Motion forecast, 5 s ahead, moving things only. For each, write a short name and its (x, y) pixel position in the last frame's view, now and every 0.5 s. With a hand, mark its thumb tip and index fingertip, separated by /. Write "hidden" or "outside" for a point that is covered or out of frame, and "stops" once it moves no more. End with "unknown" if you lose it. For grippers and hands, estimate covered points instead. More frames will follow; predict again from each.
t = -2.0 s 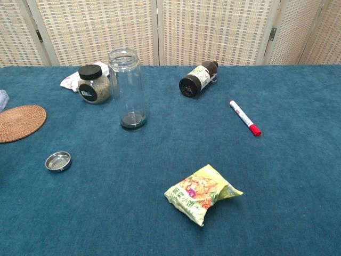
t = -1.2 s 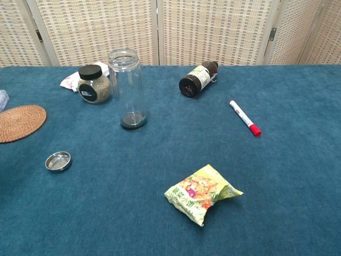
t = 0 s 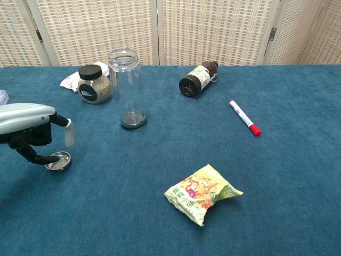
round metal tea strainer: (58, 162) (58, 162) (59, 162) (59, 162) (63, 155) (62, 99) (82, 57) (105, 41) (121, 45) (123, 53) (123, 56)
five-fingered robot hand: (58, 158)/(69, 145) (61, 160)/(67, 151) (62, 158)/(63, 155) (62, 159)/(62, 157) (60, 150)/(60, 147) (60, 91)/(60, 87) (80, 48)/(80, 44) (103, 31)/(103, 28) (120, 35)/(121, 32) (122, 45)/(123, 42) (122, 49)/(124, 46)

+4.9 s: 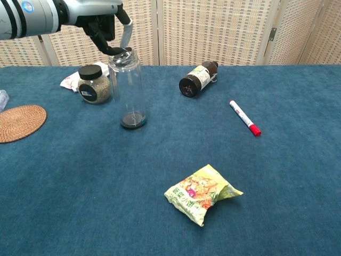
five-fingered robot hand: (122, 50)/(123, 46) (122, 44)/(130, 43) (117, 50)/(132, 44) (117, 56)/(132, 50) (115, 62)/(131, 55) (116, 66)/(132, 59) (116, 65)/(132, 59) (114, 65)/(128, 56) (113, 66)/(127, 58) (111, 59)/(125, 54) (56, 50)/(71, 34)

